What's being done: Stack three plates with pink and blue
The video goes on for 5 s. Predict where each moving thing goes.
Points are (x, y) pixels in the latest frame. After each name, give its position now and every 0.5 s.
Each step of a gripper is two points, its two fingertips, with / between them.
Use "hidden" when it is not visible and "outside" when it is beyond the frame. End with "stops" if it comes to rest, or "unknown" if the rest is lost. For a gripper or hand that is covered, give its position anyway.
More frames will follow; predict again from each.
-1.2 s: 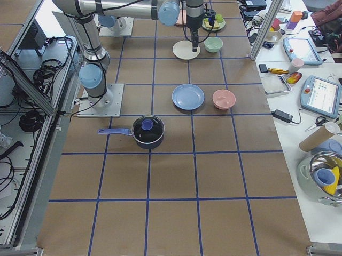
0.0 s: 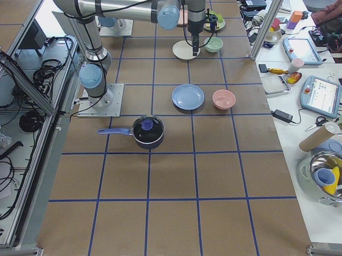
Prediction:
blue plate: (188, 97) (188, 97) (188, 97) (188, 97) (188, 97) (188, 97) (190, 97) (194, 94) (198, 91) (202, 87) (204, 82)
pink plate: (182, 18) (182, 18) (182, 18) (182, 18) (181, 18) (181, 18) (183, 17) (187, 18) (188, 30) (188, 40) (187, 44)
left gripper: outside outside outside (180, 27)/(180, 22) (180, 26)/(180, 23) (181, 25)/(181, 23) (183, 24)/(183, 23) (187, 27)/(187, 25) (186, 37)/(186, 36) (186, 46)/(186, 44) (187, 45)/(187, 42)
right gripper: (195, 55)/(195, 51) (195, 77)/(195, 73) (195, 99)/(194, 94) (193, 116)/(193, 111) (191, 115)/(191, 110) (190, 113)/(190, 110) (191, 112)/(191, 109) (197, 109)/(197, 107) (201, 105)/(201, 103) (204, 101)/(204, 99) (205, 95)/(205, 93)

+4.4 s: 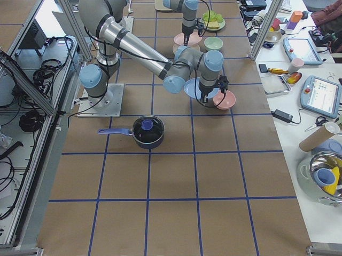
blue plate: (201, 89) (203, 84) (205, 79) (204, 68) (200, 54) (195, 51) (191, 47) (188, 47) stops
pink plate: (188, 39) (187, 43) (187, 46) (186, 48) stops
left gripper: (185, 46)/(185, 44) (187, 45)/(187, 43) (188, 44)/(188, 41) (188, 31)/(188, 28) (188, 13)/(188, 10) outside outside outside outside outside outside
right gripper: (204, 102)/(204, 100) (205, 97)/(205, 95) (205, 91)/(205, 89) (203, 79)/(203, 77) (197, 64)/(197, 62) (192, 59)/(192, 57) (186, 55)/(187, 53) (186, 55)/(187, 52) (190, 57)/(190, 54) (202, 61)/(202, 56) (195, 53)/(195, 48)

